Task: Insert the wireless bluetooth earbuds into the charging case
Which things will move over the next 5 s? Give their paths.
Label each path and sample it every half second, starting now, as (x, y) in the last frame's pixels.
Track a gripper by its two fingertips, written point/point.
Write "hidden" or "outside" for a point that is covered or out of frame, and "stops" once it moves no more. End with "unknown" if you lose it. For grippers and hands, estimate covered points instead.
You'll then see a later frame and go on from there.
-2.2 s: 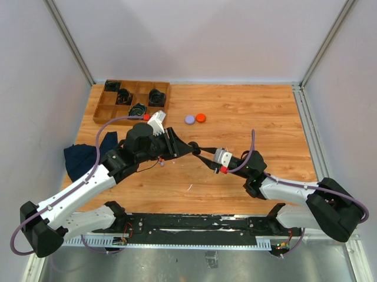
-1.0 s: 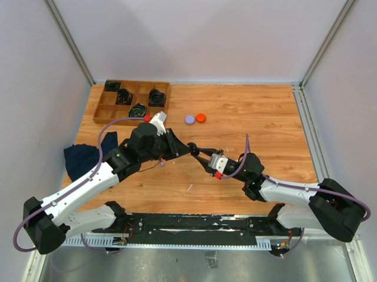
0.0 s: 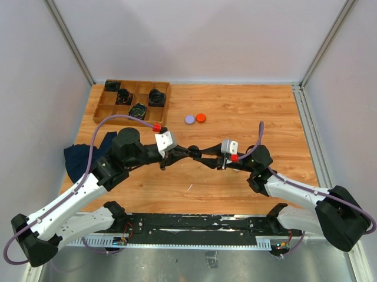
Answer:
robot's left gripper: (188, 152)/(189, 155) (191, 154)/(191, 157) (192, 157)/(192, 160) (193, 157)/(193, 160) (192, 156)/(192, 159) (192, 157)/(192, 160) (193, 157)/(193, 160) (193, 156)/(193, 160) (194, 155)/(193, 164) (189, 146)/(189, 165) (172, 134)/(187, 148)

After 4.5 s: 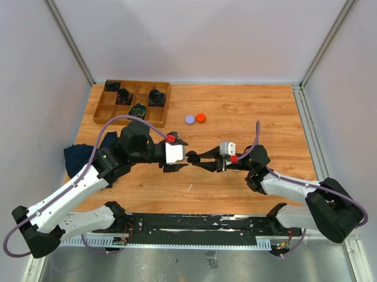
black charging case: (192, 157) (199, 153) (201, 155) stops
robot's left gripper: (188, 145)/(189, 164) (171, 134)/(187, 148) (149, 148)/(167, 149) (144, 160)/(159, 157) (148, 159)/(160, 156) (153, 162)/(163, 160) (148, 159)/(159, 158) (149, 159)/(158, 158) (151, 158)/(157, 157) (153, 158)/(158, 158) (151, 164)/(156, 164)
robot's right gripper: (193, 163)/(193, 157) (198, 158)/(200, 153) (200, 160)/(202, 156) stops

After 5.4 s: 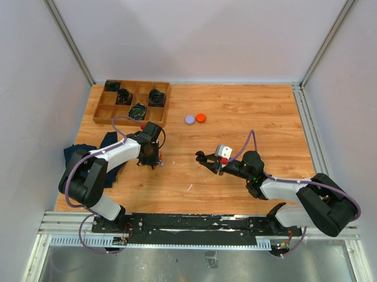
black charging case: (201, 156) (200, 156) (201, 153) (201, 149) (199, 146) stops
black earbud: (153, 167) (153, 166) hidden hidden (190, 145) (195, 146) (198, 146) (199, 146) hidden hidden hidden
robot's left gripper: (151, 164)/(156, 164) (151, 162)/(155, 162) (161, 145)/(164, 145) (176, 140)/(179, 142) (188, 143)/(190, 146) (194, 144)/(196, 148) (196, 143)/(198, 147) (196, 144)/(198, 148) (197, 146)/(198, 149) (196, 147)/(199, 153) (189, 139)/(197, 155)
robot's right gripper: (200, 162)/(202, 157) (199, 161)/(201, 157) (200, 159)/(202, 153) (199, 155)/(202, 149) (197, 152)/(199, 146) stops

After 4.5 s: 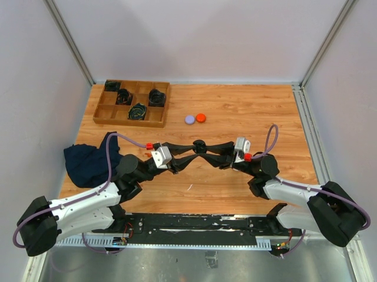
black charging case: (200, 146) (200, 146) (200, 145) (201, 146) (202, 145) (203, 147) (203, 150) (202, 151) (207, 151) (229, 152) (248, 162)
robot's left gripper: (196, 146)/(199, 154) (188, 139)/(197, 155) (184, 136)/(197, 150) (180, 133)/(194, 144) (178, 135)/(193, 145) (181, 133)/(193, 144) (195, 144)/(203, 152) (200, 145)/(203, 154) (181, 134)/(192, 141) (157, 132)/(175, 135) (142, 132)/(161, 135)
robot's right gripper: (198, 152)/(199, 147) (198, 152)/(200, 146) (198, 151)/(200, 146) (199, 152)/(201, 146) (200, 151)/(202, 145) (199, 154)/(201, 149) (197, 154)/(198, 149) (198, 155)/(199, 150) (204, 154)/(205, 149) (228, 152)/(231, 151) (250, 162)/(254, 162)

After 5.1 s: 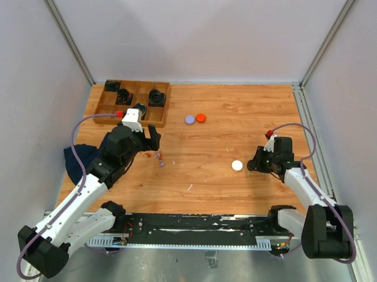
orange charging case: (201, 118) (201, 118) (201, 118) (201, 118) hidden hidden hidden (200, 143) (198, 146) (194, 150) (193, 150)
robot's left gripper: (140, 132)/(160, 134) (138, 131)/(157, 132) (136, 130)/(155, 131) (133, 130)/(152, 131) (132, 130)/(151, 130) (133, 130)/(152, 131) (140, 132)/(158, 133) (158, 140)/(172, 140) (175, 149)/(185, 147) (185, 149)/(192, 149) (188, 149)/(193, 150)
robot's right gripper: (249, 166)/(253, 166) (241, 167)/(251, 170) (237, 153)/(253, 154) (209, 137)/(224, 132) (198, 126)/(210, 121) (198, 120)/(207, 117) (201, 134)/(209, 131) (199, 144)/(208, 138) (194, 152)/(201, 143) (190, 155)/(196, 144) (188, 156)/(194, 145)

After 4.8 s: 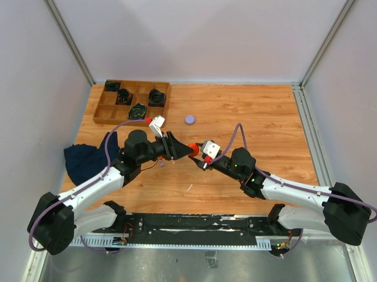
robot's left gripper: (187, 149)/(193, 150) (190, 149)/(192, 149) (190, 146)/(192, 148) (192, 146)/(193, 151) (193, 150)/(194, 155) (194, 151)/(194, 156) (194, 151)/(194, 157) (191, 143)/(193, 159) (188, 137)/(193, 152) (186, 133)/(192, 148) (179, 129)/(190, 141)
robot's right gripper: (189, 155)/(195, 144) (188, 157)/(194, 145) (196, 162)/(203, 144) (198, 163)/(201, 148) (195, 160)/(196, 149) (194, 159)/(195, 151) (193, 158)/(193, 153) (193, 158)/(193, 153) (193, 157)/(194, 152) (194, 159)/(195, 153) (198, 157)/(199, 152)

